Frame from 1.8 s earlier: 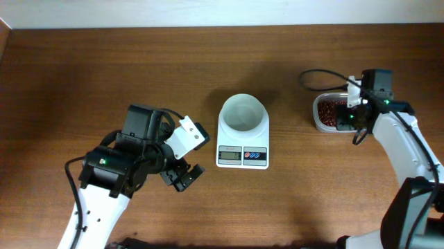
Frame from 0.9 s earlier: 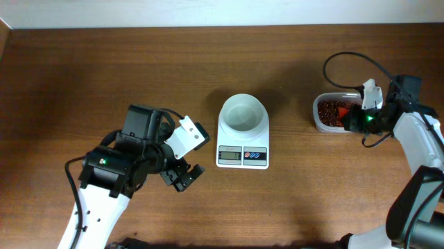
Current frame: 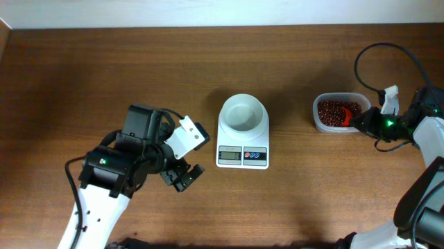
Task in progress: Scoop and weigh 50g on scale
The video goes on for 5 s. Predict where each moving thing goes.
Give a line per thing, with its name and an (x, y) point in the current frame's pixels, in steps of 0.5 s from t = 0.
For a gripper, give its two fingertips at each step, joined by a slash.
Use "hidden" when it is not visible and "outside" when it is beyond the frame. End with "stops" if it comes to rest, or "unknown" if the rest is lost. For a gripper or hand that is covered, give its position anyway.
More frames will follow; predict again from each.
red measuring scoop: (345, 116) (343, 116) (350, 117) (352, 116) (349, 113) (352, 113) (354, 114) (353, 116) (352, 118) (352, 119) (354, 115)
robot's right gripper: (351, 122)/(351, 122) (349, 122)/(349, 122) (359, 124)/(359, 124) (361, 122)/(361, 122) (360, 119)/(360, 119) (367, 119)/(367, 119) (366, 121)/(366, 121) (363, 126)/(363, 126) (364, 124)/(364, 124) (365, 125)/(365, 125) (367, 120)/(367, 120)

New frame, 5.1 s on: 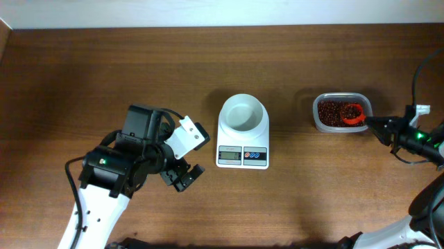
red measuring scoop: (354, 114) (350, 115) (351, 112) (351, 108) (336, 106) (285, 106) (254, 106) (242, 104) (246, 104) (252, 103) (253, 104)
robot's right gripper: (366, 120)/(366, 120) (361, 121)/(361, 121) (364, 119)/(364, 119) (363, 115)/(363, 115) (355, 111)/(355, 111) (297, 111)/(297, 111) (268, 109)/(268, 109) (255, 107)/(255, 107) (257, 106)/(257, 106) (261, 106)/(262, 106) (263, 106)/(263, 106)

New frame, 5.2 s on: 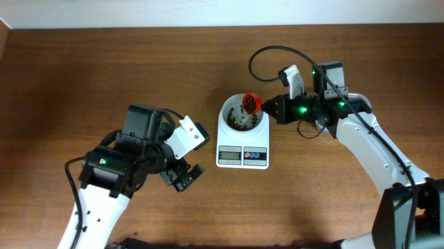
red measuring scoop: (253, 104) (253, 106) (253, 107) (252, 107) (251, 107) (249, 108) (244, 109) (247, 107) (245, 109) (248, 108) (250, 103)
robot's right gripper: (264, 107)/(264, 107) (264, 110)/(264, 110) (263, 110)/(263, 110) (263, 110)/(263, 110) (262, 110)/(262, 110) (261, 111)/(261, 111) (257, 113)/(257, 113) (258, 111)/(258, 111) (256, 113)/(256, 112) (259, 112)/(259, 111) (260, 110)/(260, 110)

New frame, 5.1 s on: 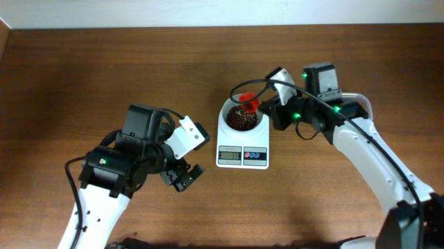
red measuring scoop: (250, 102) (250, 102) (251, 103) (253, 103) (254, 100) (254, 101) (253, 98) (248, 100) (264, 105) (311, 106) (337, 106)
robot's right gripper: (261, 107)/(261, 107) (260, 108)/(260, 108) (260, 110)/(260, 110) (266, 106)/(266, 106) (265, 109)/(265, 108) (264, 107)/(264, 107) (262, 105)/(263, 105) (257, 108)/(257, 108) (265, 114)/(265, 114) (318, 108)/(318, 108) (341, 117)/(341, 117)

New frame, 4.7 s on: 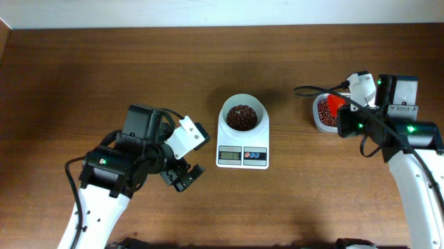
red measuring scoop: (336, 104) (338, 107) hidden hidden (335, 115) (334, 114) (341, 117) (344, 117) (347, 116) stops
robot's right gripper: (339, 111)/(339, 111) (342, 116)/(342, 116) (344, 118)/(344, 118) (332, 118)/(333, 118) (338, 118)/(338, 118) (337, 117)/(337, 117) (351, 123)/(351, 123) (354, 122)/(354, 122) (356, 119)/(356, 120) stops

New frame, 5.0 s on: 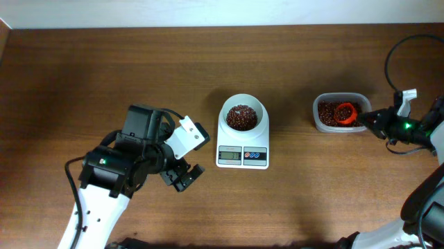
red measuring scoop: (347, 113) (346, 110) (347, 111) (348, 109) (359, 105) (320, 99) (288, 105) (256, 111) (248, 105) stops
robot's right gripper: (359, 118)/(359, 118) (358, 115)/(358, 115) (359, 116)/(359, 116) (360, 114)/(360, 114) (372, 112)/(372, 112) (332, 106)/(332, 106) (288, 113)/(288, 113) (271, 113)/(271, 113) (264, 107)/(264, 107) stops

